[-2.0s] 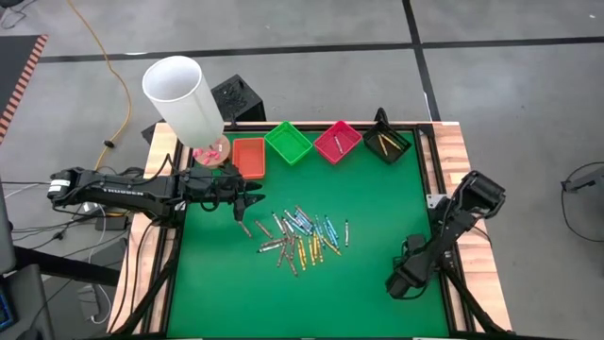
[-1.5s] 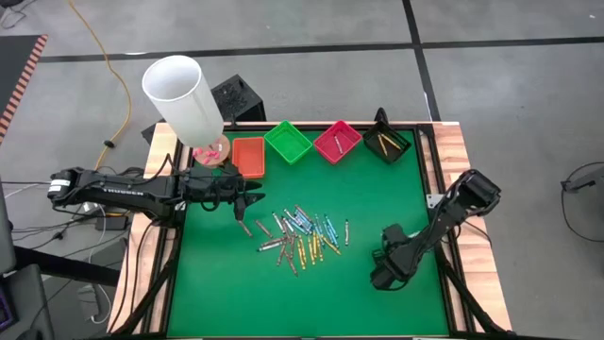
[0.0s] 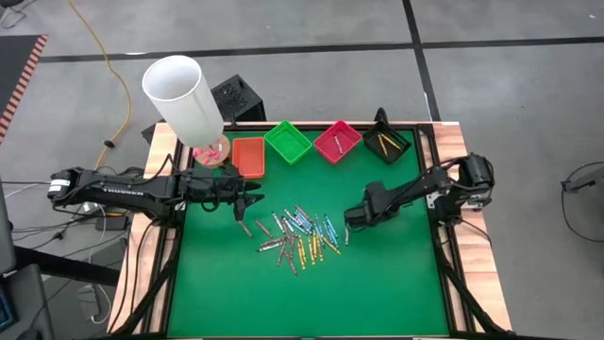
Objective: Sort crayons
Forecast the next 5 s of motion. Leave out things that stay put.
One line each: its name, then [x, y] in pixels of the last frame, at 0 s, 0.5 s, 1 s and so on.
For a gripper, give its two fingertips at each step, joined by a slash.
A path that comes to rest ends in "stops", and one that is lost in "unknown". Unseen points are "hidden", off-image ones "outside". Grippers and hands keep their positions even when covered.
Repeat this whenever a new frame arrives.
robot's right gripper: [384, 200]/[384, 199] [376, 206]/[376, 205] [382, 214]/[385, 204] [382, 214]/[385, 205] [383, 217]/[385, 211] [374, 212]/[374, 211] [329, 172]/[329, 172] [339, 170]/[339, 170] [332, 131]/[333, 131] [335, 139]/[336, 139] [334, 139]/[339, 139]

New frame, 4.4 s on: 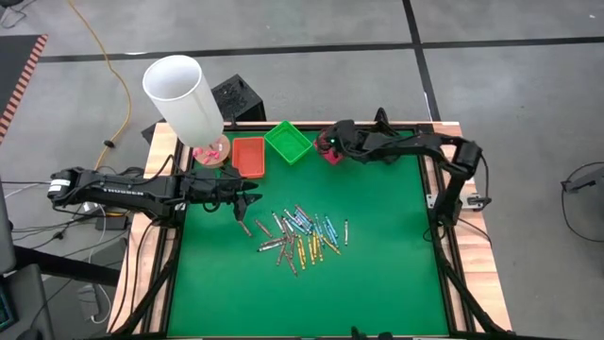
robot's right gripper: [335, 139]/[335, 139] [335, 139]/[340, 139] [332, 154]/[337, 152] [340, 210]/[345, 207] [346, 227]/[352, 225] [346, 233]/[351, 231] [349, 234]/[350, 234] [342, 220]/[342, 220] [331, 157]/[331, 157] [336, 134]/[336, 134] [342, 130]/[342, 130]

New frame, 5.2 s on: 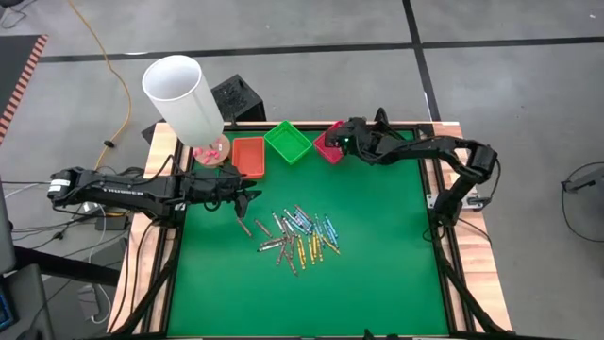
robot's right gripper: [339, 133]/[339, 133] [337, 137]/[340, 138] [331, 135]/[334, 134] [329, 195]/[331, 193] [327, 219]/[329, 217] [327, 221]/[329, 219] [328, 216]/[328, 216] [309, 180]/[309, 180] [293, 140]/[294, 140] [286, 131]/[286, 131] [288, 132]/[290, 131]

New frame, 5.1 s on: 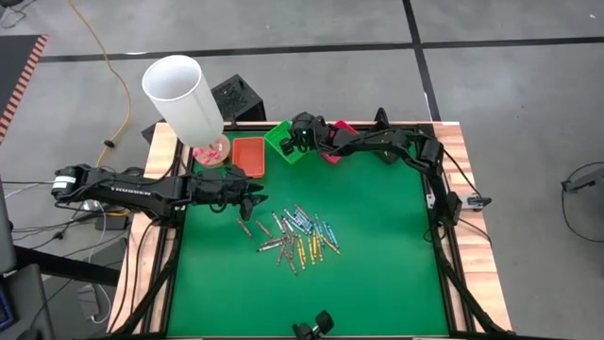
robot's right gripper: [289, 132]/[291, 130] [290, 141]/[292, 138] [319, 195]/[322, 193] [328, 230]/[330, 227] [331, 232]/[334, 230] [330, 231]/[332, 229] [329, 231]/[331, 229] [329, 230]/[331, 228] [329, 231]/[331, 229] [329, 232]/[331, 230] [333, 233]/[335, 231]

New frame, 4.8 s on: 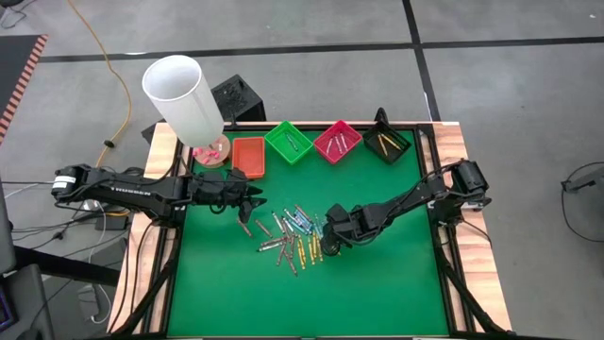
robot's right gripper: [332, 233]/[334, 230] [334, 233]/[334, 232] [321, 219]/[321, 219] [299, 171]/[299, 171] [296, 135]/[296, 135] [286, 135]/[286, 135] [290, 140]/[291, 140] [290, 143]/[292, 141] [315, 188]/[317, 185] [324, 225]/[327, 222] [322, 228]/[325, 225]

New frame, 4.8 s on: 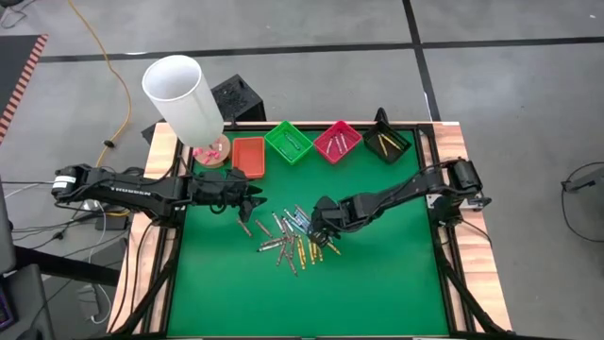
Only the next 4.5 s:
robot's right gripper: [321, 227]/[324, 224] [324, 230]/[327, 227] [328, 229]/[330, 227] [326, 222]/[326, 222] [314, 200]/[314, 200] [294, 156]/[294, 156] [287, 138]/[287, 138] [286, 137]/[286, 137] [287, 137]/[290, 134] [295, 154]/[297, 151]

